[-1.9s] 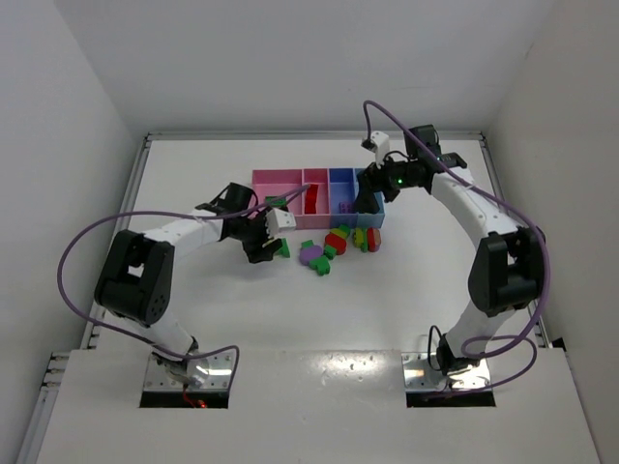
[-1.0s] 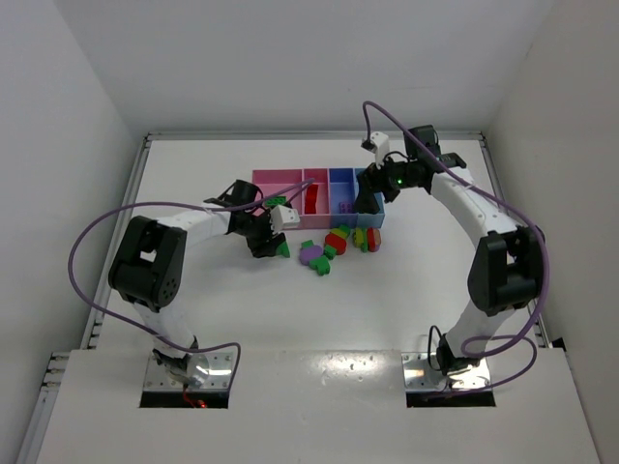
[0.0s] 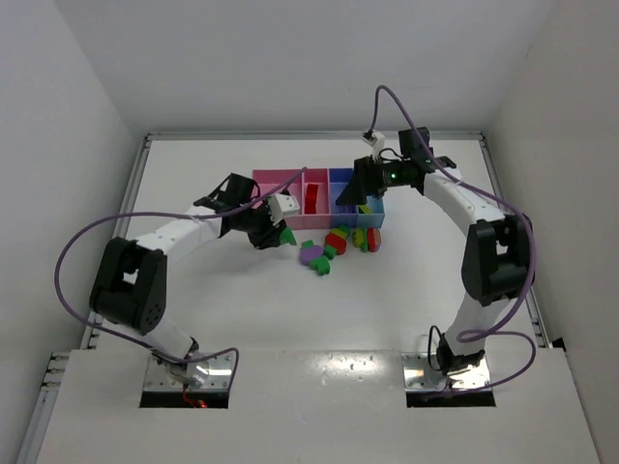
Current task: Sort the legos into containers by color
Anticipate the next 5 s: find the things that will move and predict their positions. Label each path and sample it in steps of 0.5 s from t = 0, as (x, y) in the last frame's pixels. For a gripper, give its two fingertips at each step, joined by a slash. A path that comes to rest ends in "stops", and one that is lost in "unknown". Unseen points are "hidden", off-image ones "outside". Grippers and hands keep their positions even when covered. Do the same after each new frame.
green sloped lego: (288, 236) (306, 223) (309, 218) (310, 212) (301, 186) (287, 191) (281, 197) hidden hidden hidden hidden
lime square lego: hidden hidden hidden (295, 224) (281, 226) hidden hidden hidden hidden hidden hidden
robot's left gripper: (277, 235)/(280, 245) (295, 225)/(299, 235) (298, 216)/(303, 226) (297, 215)/(302, 226) (272, 224)/(279, 234) (258, 218)/(265, 227) (258, 217)/(265, 227) (260, 215)/(268, 224) (260, 213)/(267, 222) (261, 205)/(269, 215) (264, 204)/(272, 213)
robot's right gripper: (337, 202)/(349, 195) (317, 203)/(324, 205) (309, 214)/(315, 215) (309, 217)/(311, 218) (306, 185)/(308, 185) (274, 195)/(288, 196) (272, 200)/(277, 204) (272, 211)/(270, 215) stops

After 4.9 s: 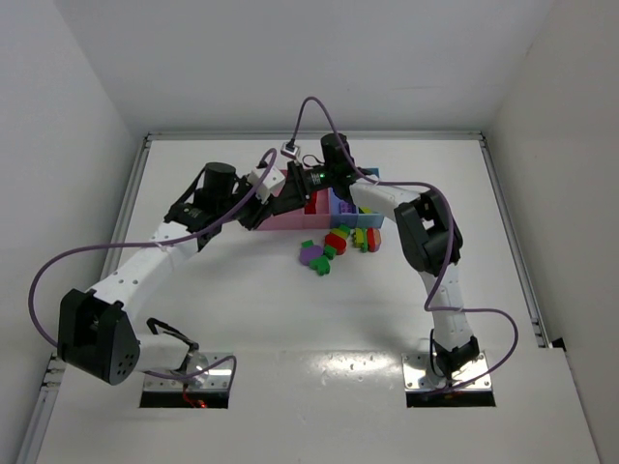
green sloped lego: hidden hidden hidden (286, 183) (276, 186) (267, 197) (261, 211) stops
robot's left gripper: (264, 204)/(271, 213) (265, 204)/(272, 213) (265, 204)/(273, 214) (266, 223)/(273, 232) (254, 210)/(263, 217) (252, 190)/(262, 195) (275, 176)/(284, 180) (340, 176)/(347, 181) (359, 183)/(366, 188) (367, 189)/(378, 198) (335, 160)/(357, 174)
robot's right gripper: (271, 211)/(272, 213) (271, 210)/(272, 212) (272, 211)/(272, 212) (283, 196)/(284, 197) (273, 187)/(279, 185) (278, 204)/(297, 194) (332, 156)/(358, 149) (415, 175)/(444, 177) (427, 178)/(455, 183) (424, 189)/(450, 193) (386, 214)/(405, 203)

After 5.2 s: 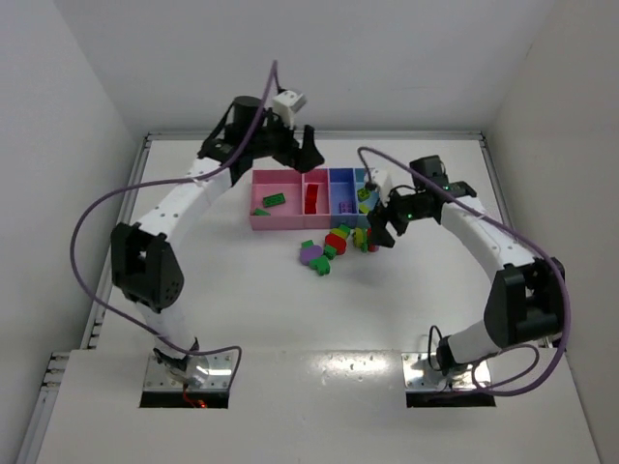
purple rounded lego: (310, 254) (310, 254) (310, 254) (310, 254) (311, 254) (315, 254) (315, 249) (307, 243) (300, 239) (291, 230) (266, 215)
small green lego: (308, 245) (308, 245) (308, 245) (308, 245) (308, 245) (310, 244) (306, 241) (297, 234) hidden (276, 217) hidden
green square lego: (320, 265) (320, 265) (320, 265) (320, 265) (321, 265) (324, 262) hidden hidden hidden (299, 227) (279, 216)
robot's left gripper: (300, 146)/(324, 160) (239, 186)/(267, 194) (211, 188)/(244, 189) (210, 188)/(243, 190) (210, 189)/(243, 191) (222, 196)/(252, 202) (262, 230)/(277, 234) (281, 233)/(291, 235) (293, 236)/(296, 237) (286, 224)/(290, 225) (257, 207)/(263, 208)
robot's right gripper: (368, 241)/(377, 220) (325, 265)/(325, 259) (324, 265)/(330, 261) (314, 269)/(331, 263) (320, 270)/(332, 266) (327, 272)/(336, 267) (330, 256)/(337, 247) (321, 254)/(327, 245) (314, 249)/(320, 239) (327, 259)/(332, 249) (311, 236)/(317, 228)

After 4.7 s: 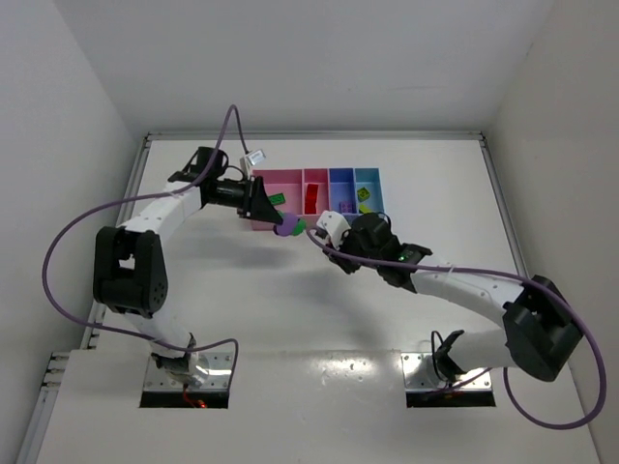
purple rounded lego: (285, 224) (253, 209) (239, 204) (245, 205) (251, 207) (251, 208) (252, 208) (254, 215) (256, 222) (261, 225) (281, 228)
small green lego: (276, 217) hidden hidden (240, 201) (241, 201) (242, 202) (243, 203) (245, 208) (247, 214) (253, 216) (247, 204)
green square lego: (299, 227) (266, 209) (252, 203) (259, 205) (266, 206) (266, 207) (272, 240) (269, 256) (261, 257) stops
robot's left gripper: (279, 220)/(283, 220) (235, 196)/(243, 197) (227, 202)/(235, 202) (239, 207)/(244, 206) (246, 204)/(249, 204) (246, 205)/(249, 204) (247, 203)/(249, 204) (247, 211)/(250, 211) (250, 218)/(253, 218) (257, 222)/(260, 222) (243, 203)/(246, 204)
robot's right gripper: (330, 257)/(336, 247) (279, 204)/(285, 197) (276, 208)/(286, 202) (278, 214)/(281, 206) (273, 207)/(269, 204) (272, 210)/(269, 210) (272, 220)/(269, 219) (273, 221)/(274, 219) (274, 221)/(271, 217) (260, 226)/(258, 225) (276, 231)/(275, 230)

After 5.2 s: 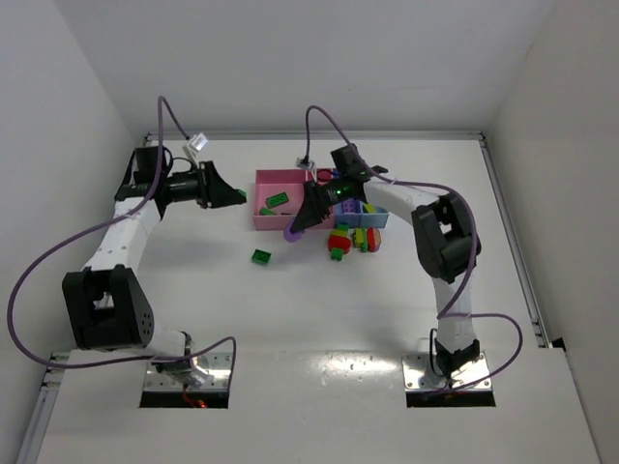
purple rounded lego: (294, 229) (328, 200) (341, 191) stops
small green lego: (241, 195) hidden hidden (296, 211) stops
green square lego: (261, 257) (261, 257) (261, 257) (261, 257) (261, 257) (261, 257) (261, 257) (262, 254) (272, 223) (284, 189) (286, 191)
robot's left gripper: (243, 198)/(247, 199) (270, 181)/(278, 182) (279, 188)/(298, 190) (261, 181)/(284, 186) (253, 236)/(264, 255) (261, 250)/(257, 274) (264, 244)/(258, 268) (264, 244)/(261, 261) (273, 232)/(272, 243) (284, 175)/(289, 183) (277, 184)/(290, 192)
robot's right gripper: (291, 230)/(291, 228) (327, 197)/(332, 193) (337, 190)/(345, 186) (337, 189)/(356, 180) (338, 169)/(360, 159) (348, 178)/(370, 168) (352, 181)/(374, 172) (352, 182)/(374, 172) (352, 185)/(374, 175) (351, 185)/(372, 175) (358, 186)/(380, 177)

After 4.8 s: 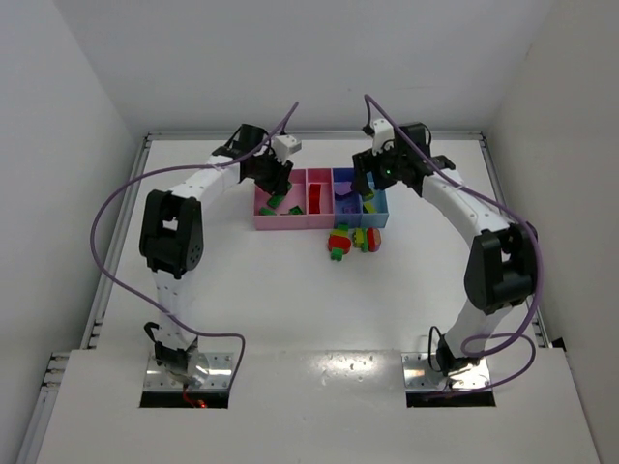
green square lego: (285, 188) (287, 197) (288, 205) hidden (288, 205) stops
robot's left gripper: (281, 187)/(287, 192) (275, 179)/(293, 190) (274, 131)/(305, 147) (291, 198)/(316, 214) (300, 230)/(327, 242) (319, 245)/(342, 255) (327, 249)/(348, 258) (333, 254)/(343, 258) (319, 262)/(328, 270) (315, 247)/(322, 258) (314, 245)/(321, 257)
robot's right gripper: (353, 186)/(375, 176) (359, 186)/(381, 176) (360, 185)/(382, 175) (367, 182)/(390, 173) (372, 189)/(400, 180) (386, 191)/(415, 183) (393, 192)/(422, 187) (396, 193)/(425, 188) (377, 202)/(399, 197) (343, 220)/(349, 221) (338, 222)/(341, 222)

